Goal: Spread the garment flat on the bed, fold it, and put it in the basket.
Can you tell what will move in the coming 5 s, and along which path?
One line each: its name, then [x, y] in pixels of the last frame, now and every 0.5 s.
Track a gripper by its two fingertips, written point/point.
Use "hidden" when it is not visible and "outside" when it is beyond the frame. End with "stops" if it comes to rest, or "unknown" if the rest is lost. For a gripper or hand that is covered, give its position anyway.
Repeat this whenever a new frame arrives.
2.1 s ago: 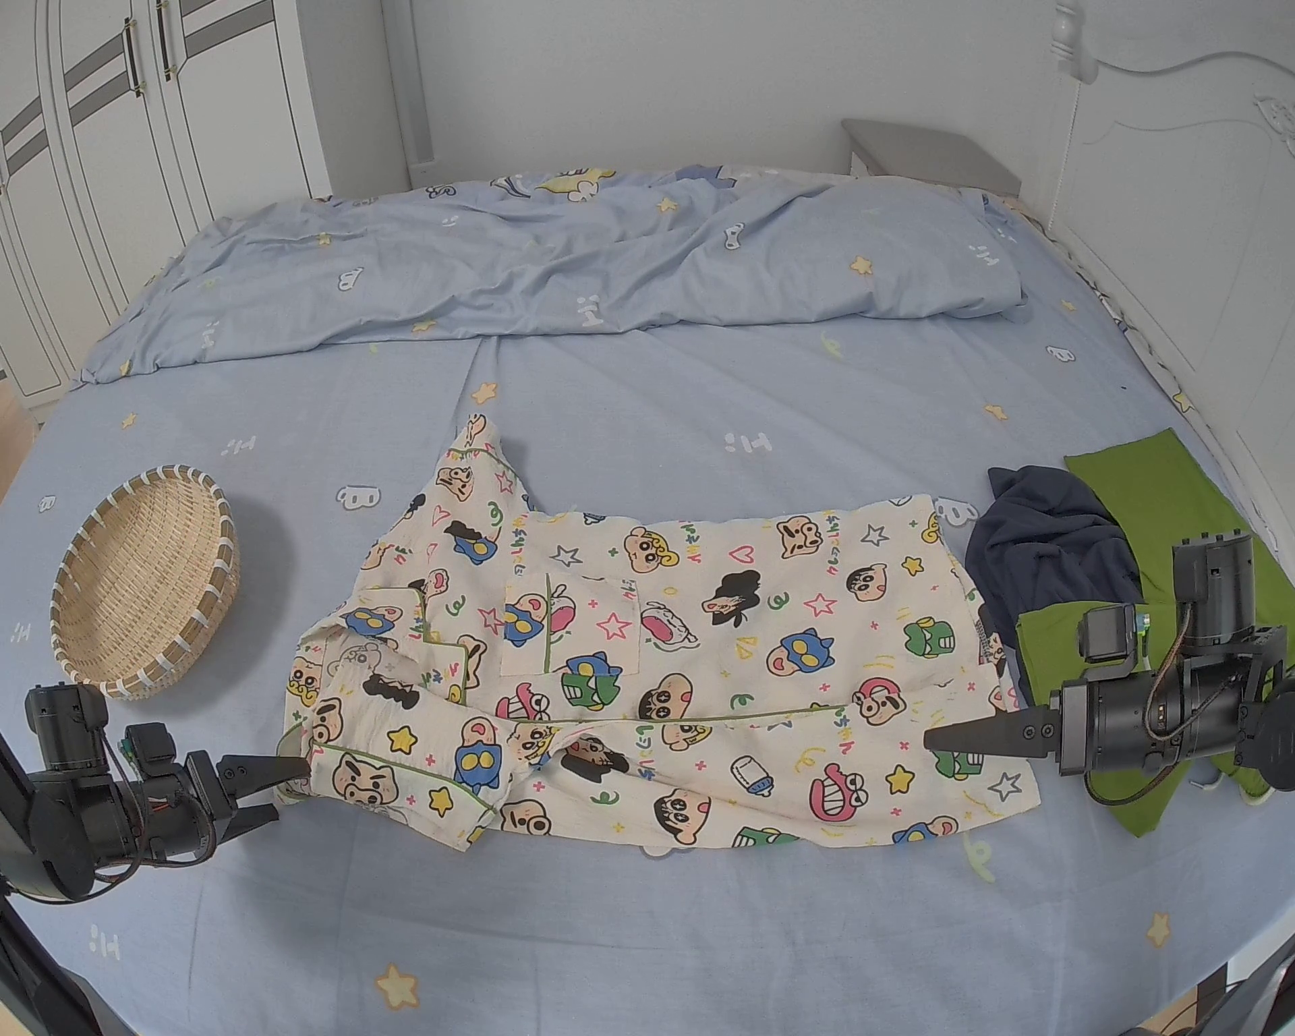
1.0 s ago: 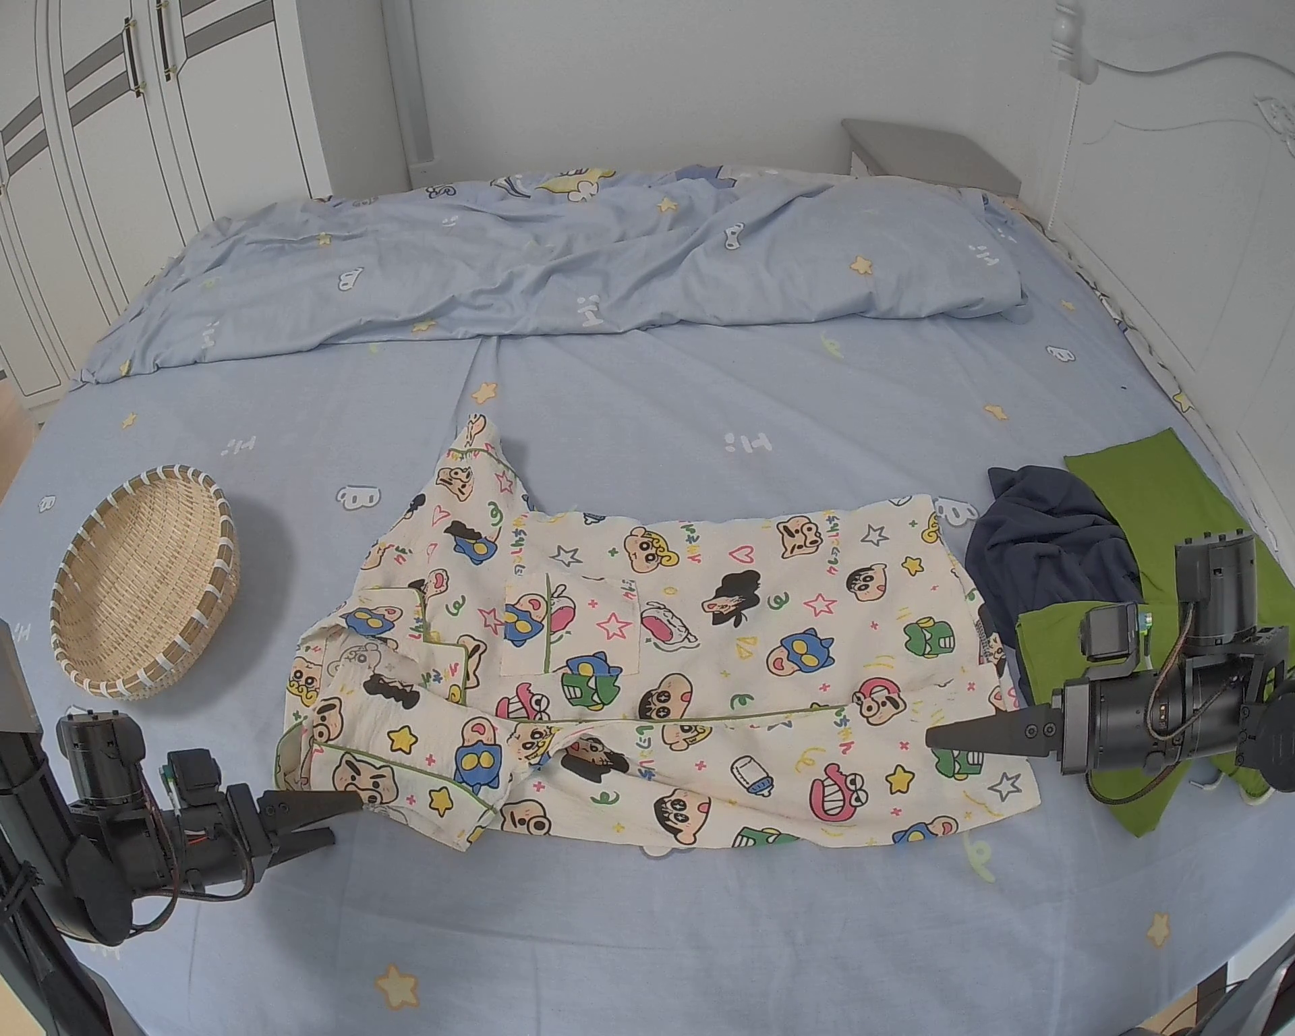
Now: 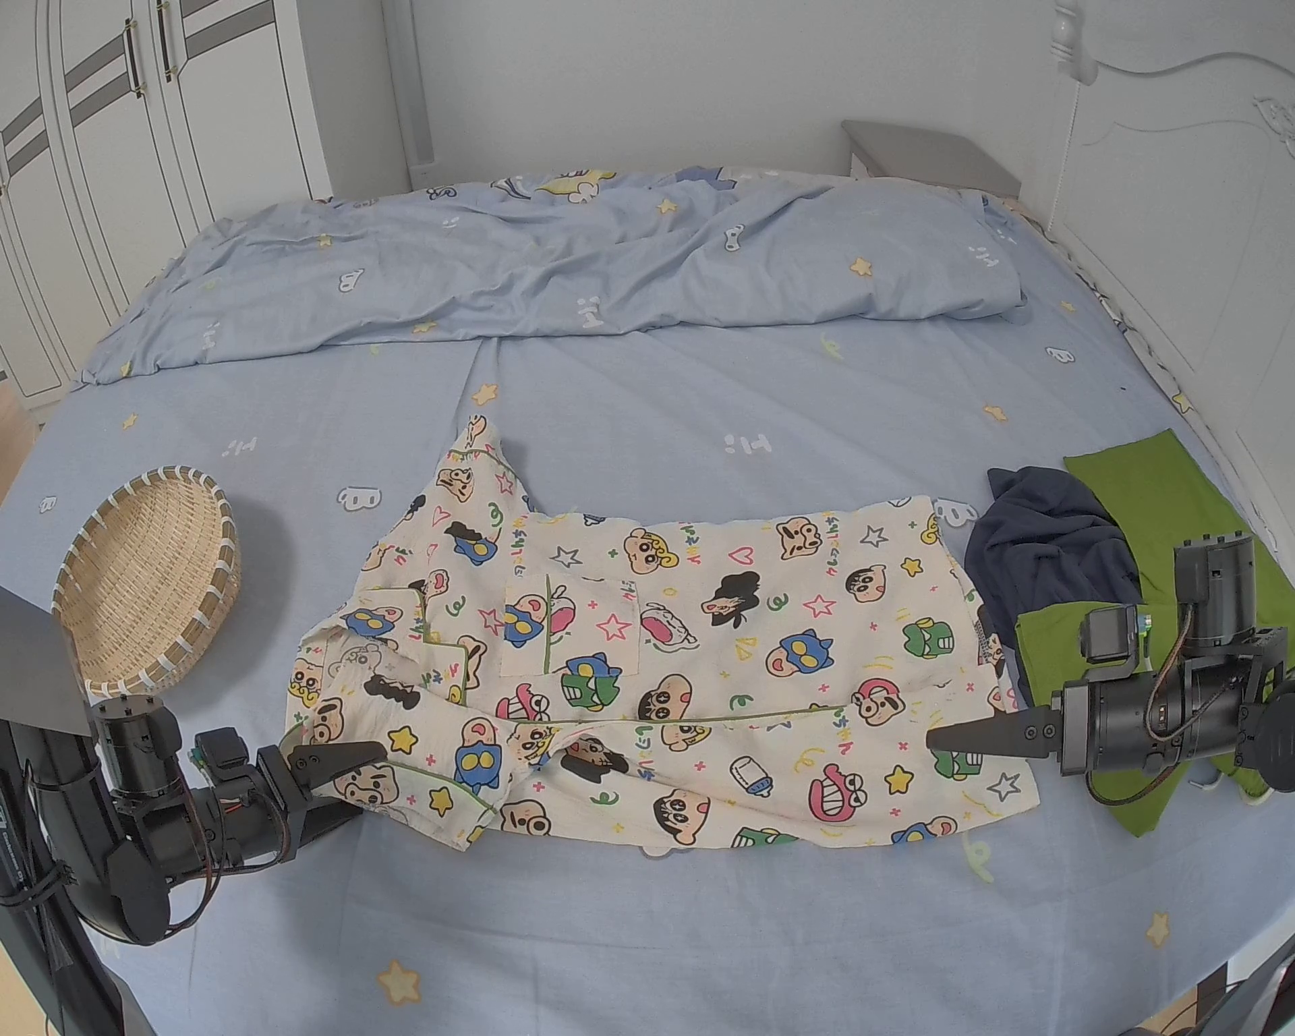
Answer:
cream cartoon-print pajama shirt: [650, 676] [651, 674] [650, 675] [650, 676] [650, 676] [650, 676] [650, 676] [650, 678] [650, 681] [647, 689] [645, 720]
robot's left gripper: [351, 799]/[375, 747] [354, 764]/[383, 713] [373, 748]/[380, 736] [376, 743]/[379, 738] [377, 743]/[379, 738] [377, 743]/[380, 738] [378, 743]/[380, 738] [380, 745]/[383, 741] [364, 730]/[366, 725] [341, 745]/[343, 740] [335, 798]/[338, 793]
robot's right gripper: [925, 740]/[957, 734] [925, 740]/[957, 735] [926, 740]/[958, 734] [968, 801]/[1002, 798] [996, 844]/[1034, 837] [991, 801]/[1018, 805] [985, 764]/[1006, 777] [994, 774]/[995, 774] [998, 780]/[999, 782] [1009, 819]/[1010, 821] [1025, 852]/[1026, 854]

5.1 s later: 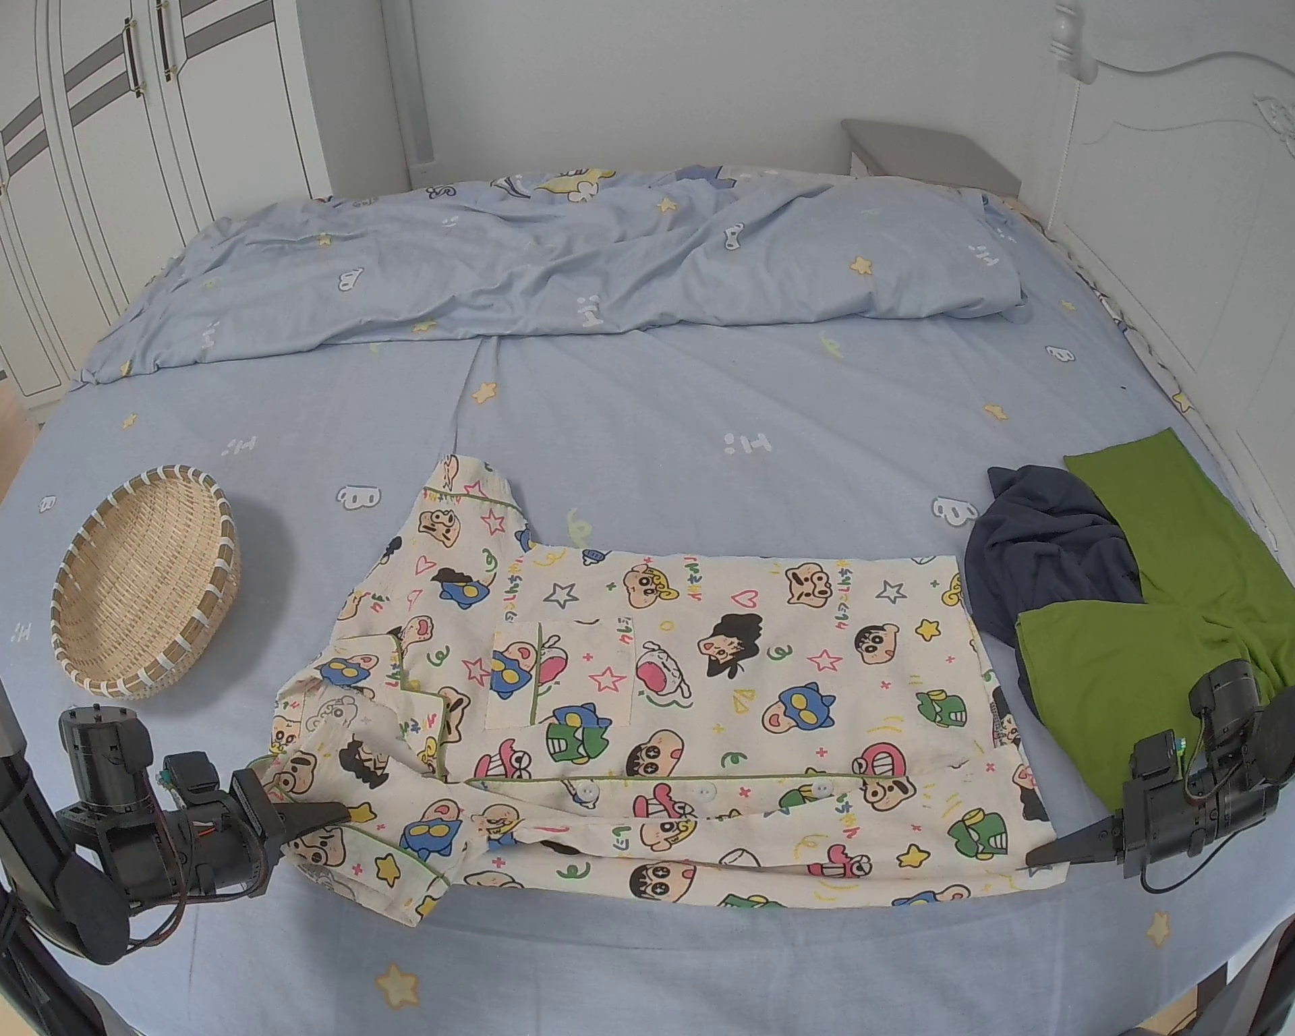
cream cartoon-print pajama shirt: [645, 726] [643, 759] [641, 773] [639, 787] stops
robot's left gripper: [334, 809]/[337, 804] [330, 858]/[333, 854] [316, 866]/[320, 862] [323, 888]/[327, 884] [331, 899]/[336, 895] [312, 921]/[360, 883] [299, 984]/[350, 952] [269, 998]/[319, 999] [377, 908]/[444, 905] [500, 974]/[598, 966] [520, 974]/[626, 964]
robot's right gripper: [1024, 859]/[1025, 861] [1018, 908]/[1019, 909] [1024, 927]/[1025, 928] [1028, 928]/[1030, 929] [1025, 922]/[1035, 932] [1021, 912]/[1042, 933] [1034, 892]/[1054, 913] [1076, 794]/[1095, 812] [1077, 682]/[1093, 694] [1075, 670]/[1089, 678] [1073, 673]/[1086, 680]

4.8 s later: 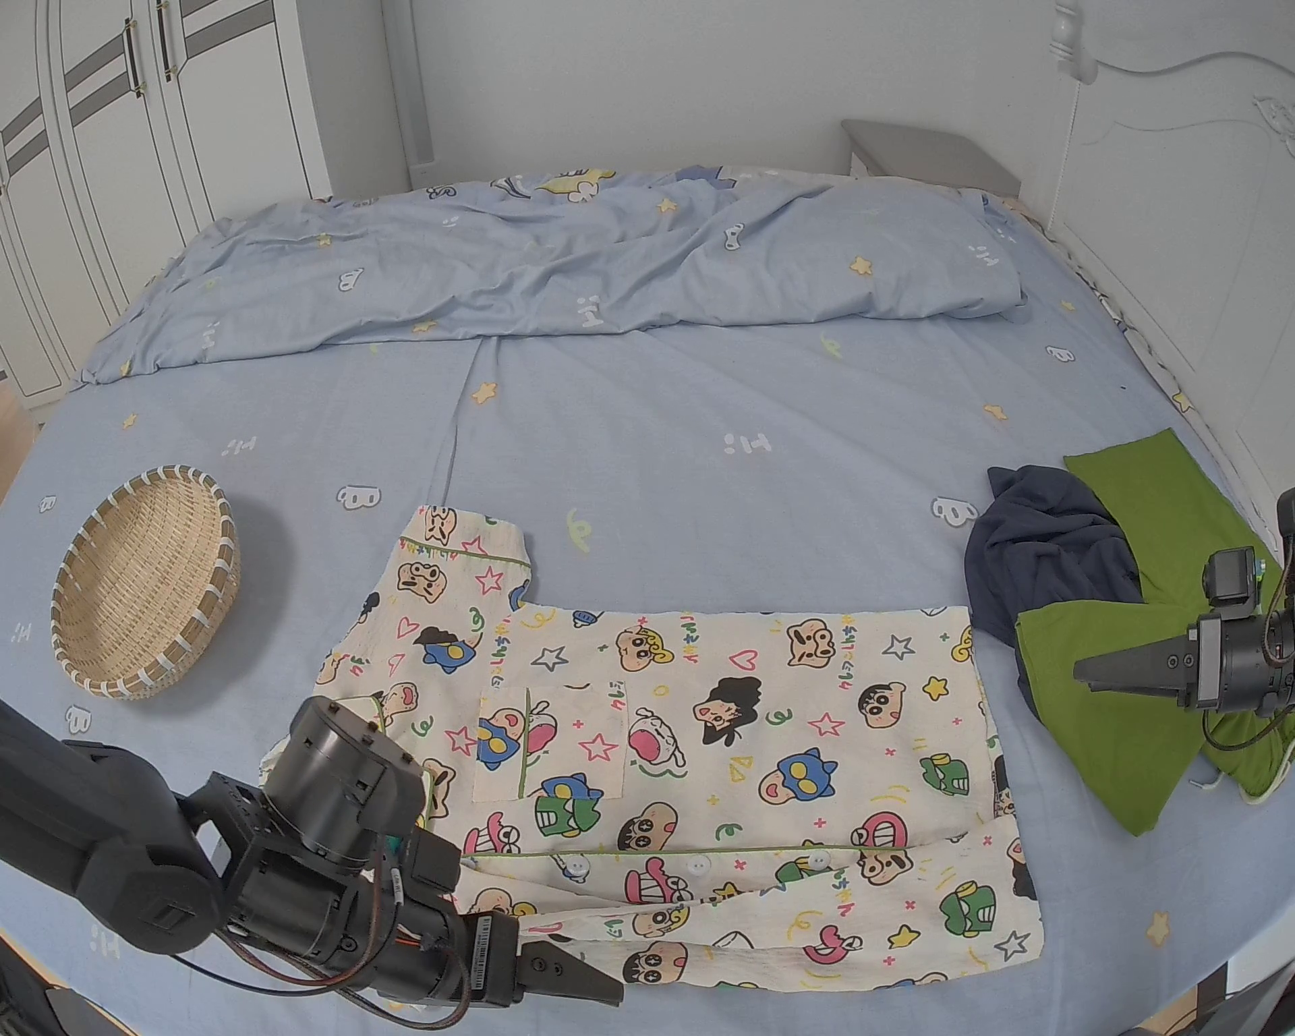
cream cartoon-print pajama shirt: [637, 791] [637, 791] [637, 789] [637, 786] [637, 785] [637, 785] [637, 785] [637, 787] [637, 789] [637, 792] [637, 818]
robot's left gripper: [508, 991]/[614, 986] [531, 949]/[636, 930] [528, 889]/[629, 863] [535, 838]/[628, 808] [538, 833]/[627, 805] [541, 851]/[630, 832] [500, 749]/[575, 708] [407, 466]/[440, 388] [397, 465]/[427, 393] [397, 453]/[425, 373] [394, 447]/[420, 366]
robot's right gripper: [1073, 672]/[1086, 679] [1073, 673]/[1085, 680] [1068, 681]/[1080, 687] [1066, 683]/[1078, 689] [1065, 684]/[1078, 689] [1065, 684]/[1078, 689] [1070, 666]/[1082, 671] [1070, 538]/[1083, 538] [1046, 527]/[1065, 528] [1053, 512]/[1072, 522] [1051, 514]/[1070, 524]

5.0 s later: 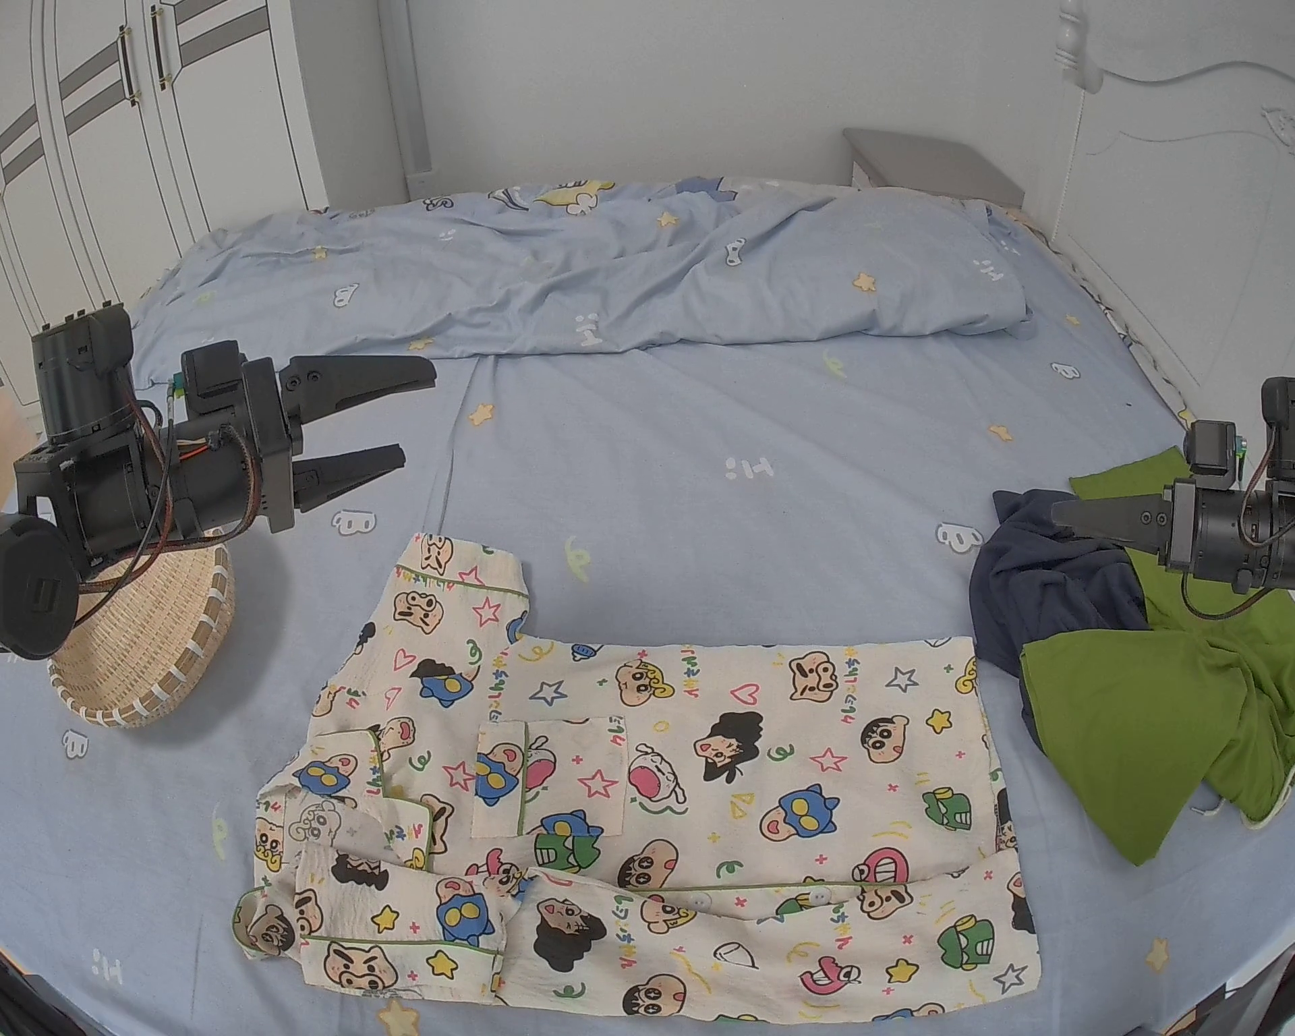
robot's left gripper: [394, 447]/[420, 366] [404, 464]/[438, 399] [347, 512]/[391, 483] [341, 568]/[383, 537] [357, 613]/[400, 586] [351, 611]/[395, 584] [362, 623]/[405, 597] [383, 622]/[396, 614] [380, 610]/[382, 609] stops
robot's right gripper: [1051, 514]/[1070, 524] [1036, 494]/[1057, 506] [1017, 519]/[1041, 530] [1017, 527]/[1041, 538] [1018, 526]/[1042, 537] [1020, 525]/[1043, 535] [1021, 525]/[1044, 535] [1022, 523]/[1045, 534] [1017, 531]/[1042, 543] [954, 612]/[992, 615] [928, 637]/[968, 637]

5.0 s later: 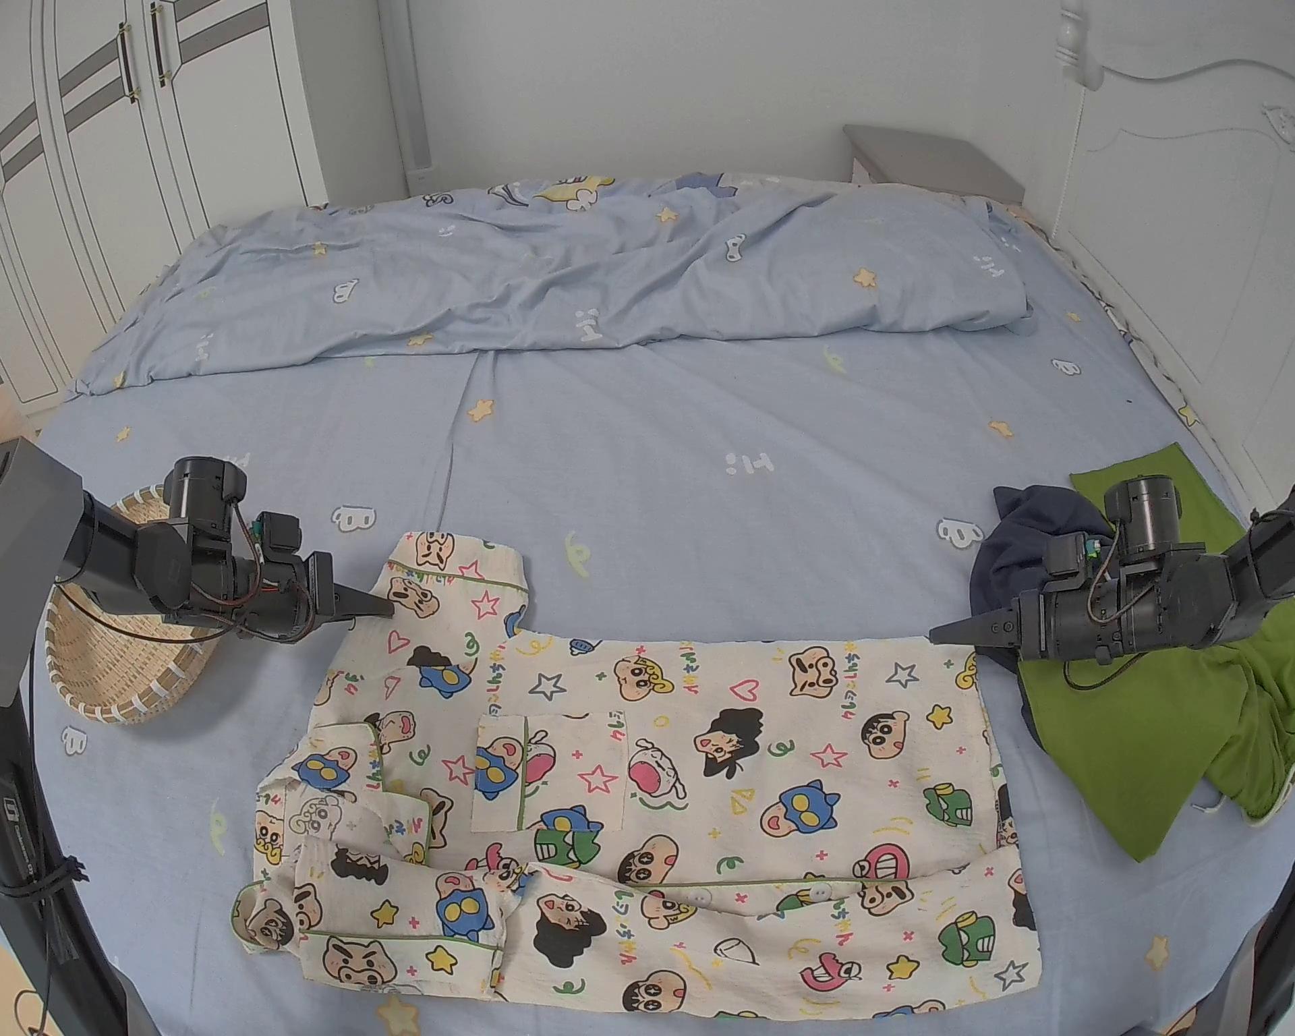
cream cartoon-print pajama shirt: [637, 815] [637, 815] [637, 815] [637, 815] [639, 817] [639, 828] [639, 848] [637, 868] stops
robot's left gripper: [382, 604]/[385, 603] [381, 603]/[384, 602] [381, 603]/[384, 602] [380, 601]/[383, 599] [362, 609]/[365, 608] [344, 651]/[347, 650] [313, 700]/[315, 698] [316, 752]/[319, 751] stops
robot's right gripper: [928, 637]/[968, 637] [924, 654]/[964, 654] [942, 653]/[954, 653] [947, 653]/[949, 653] [963, 658]/[965, 658] [989, 684]/[990, 685] [994, 749]/[995, 749] [1012, 780]/[1012, 779] [1014, 785]/[1015, 785] [1005, 792]/[1006, 791] [993, 798]/[1013, 793]

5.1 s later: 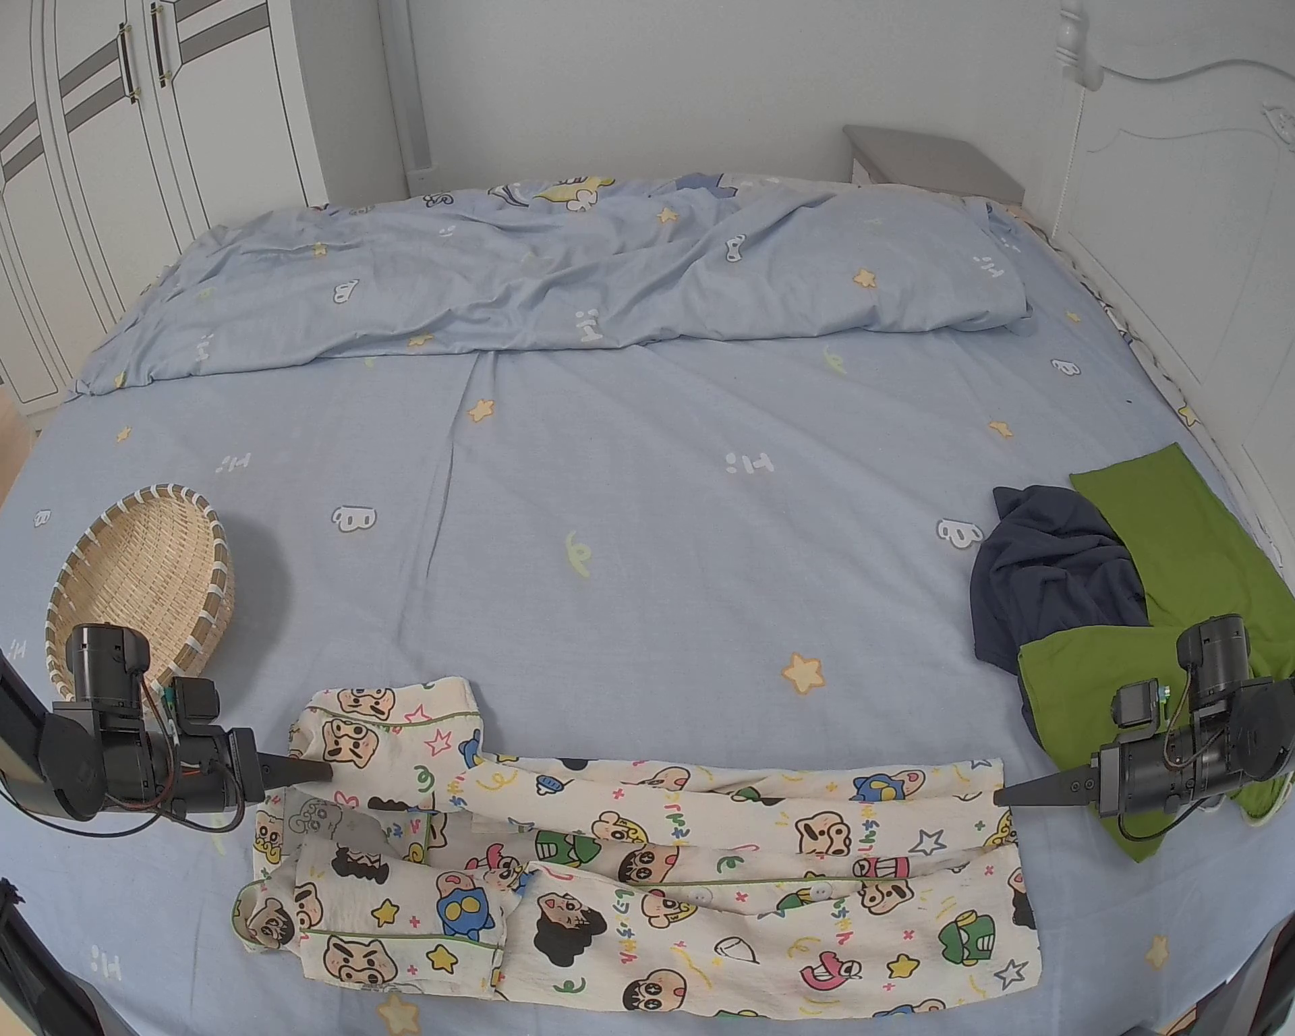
robot's left gripper: [319, 765]/[323, 764] [284, 757]/[328, 748] [240, 730]/[282, 703] [400, 640]/[456, 640] [532, 729]/[614, 749] [525, 742]/[611, 761] [512, 789]/[602, 818] [518, 817]/[612, 859] [504, 756]/[600, 790] [512, 785]/[605, 816] [543, 848]/[638, 893]
robot's right gripper: [992, 797]/[1014, 793] [993, 795]/[1014, 791] [1004, 756]/[1024, 754] [1022, 684]/[1039, 681] [1047, 675]/[1059, 662] [1054, 672]/[1063, 655] [1056, 670]/[1066, 653] [1057, 668]/[1067, 651] [1056, 671]/[1066, 653] stops

